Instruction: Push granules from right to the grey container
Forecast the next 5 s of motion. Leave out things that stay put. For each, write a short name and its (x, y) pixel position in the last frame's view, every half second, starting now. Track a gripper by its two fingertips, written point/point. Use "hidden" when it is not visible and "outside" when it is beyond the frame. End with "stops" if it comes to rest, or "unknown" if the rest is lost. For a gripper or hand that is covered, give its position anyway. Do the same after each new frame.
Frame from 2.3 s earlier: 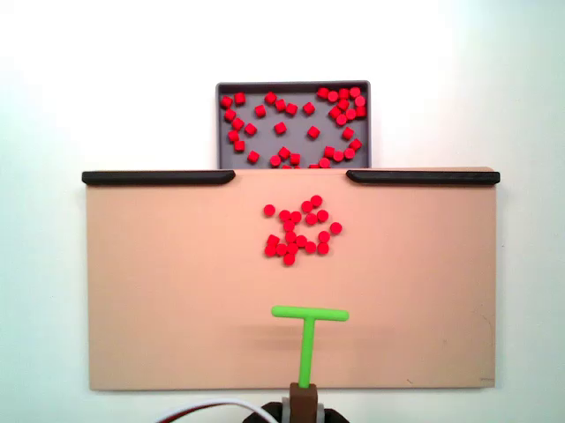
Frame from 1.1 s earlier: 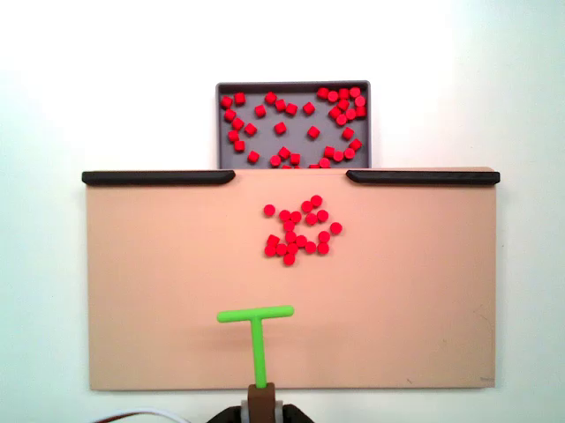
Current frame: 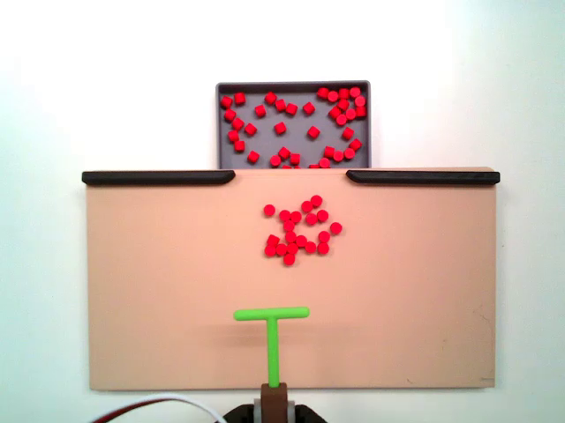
green T-shaped pusher with brown handle: (273, 361) (290, 361) (363, 344) (410, 319) (416, 281) (412, 254) (403, 252) (397, 248) (392, 245) (386, 242) (380, 237)
black robot gripper: (253, 405)/(295, 405) (270, 404)/(312, 405) (372, 386)/(402, 365) (439, 357)/(459, 321) (451, 311)/(463, 274) (451, 283)/(461, 246) (440, 279)/(449, 242) (434, 276)/(442, 239) (427, 272)/(436, 235) (420, 269)/(429, 232) (411, 267)/(422, 231)

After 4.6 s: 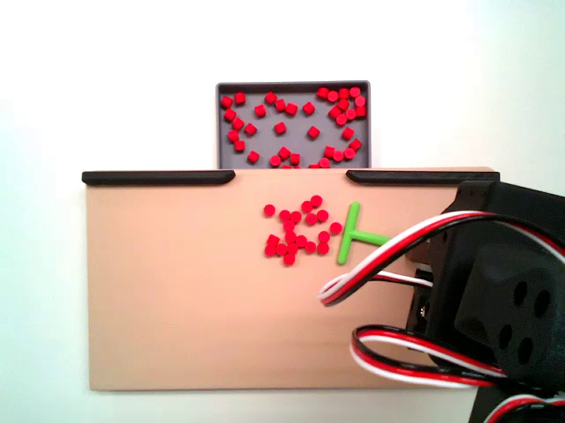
green T-shaped pusher with brown handle: (385, 241) (379, 236) (372, 231) (365, 226) (358, 220) (353, 212) (347, 204) (337, 195) (339, 168) (319, 283) (298, 382)
red granule: (335, 228) (329, 225) (322, 223) (318, 222) hidden hidden (294, 203) (294, 203) hidden (294, 203) (294, 203)
red granule: (324, 237) (322, 236) (317, 234) (310, 231) (303, 229) (302, 229) (302, 229) (302, 229) hidden (302, 229) (302, 229)
red granule: (322, 216) (321, 215) (319, 213) (318, 211) hidden hidden hidden (290, 169) (286, 162) stops
red granule: (316, 201) (316, 201) (316, 201) (315, 199) (314, 192) (311, 187) (307, 176) (314, 152) (320, 145) stops
red granule: (306, 206) (306, 206) (306, 206) (304, 204) (299, 197) hidden hidden (287, 189) stops
red granule: (311, 219) (310, 219) (309, 218) (307, 218) hidden hidden (284, 199) stops
red granule: (295, 217) (295, 217) (295, 217) (292, 215) (284, 211) stops
black robot gripper: (418, 269)/(427, 232) (409, 266)/(421, 231) (399, 264)/(414, 229) (388, 260)/(406, 227) (377, 256)/(398, 224) (370, 252)/(395, 223) (359, 246)/(388, 222) (342, 238)/(375, 219) (332, 215)/(370, 202) (296, 325)/(341, 326) outside

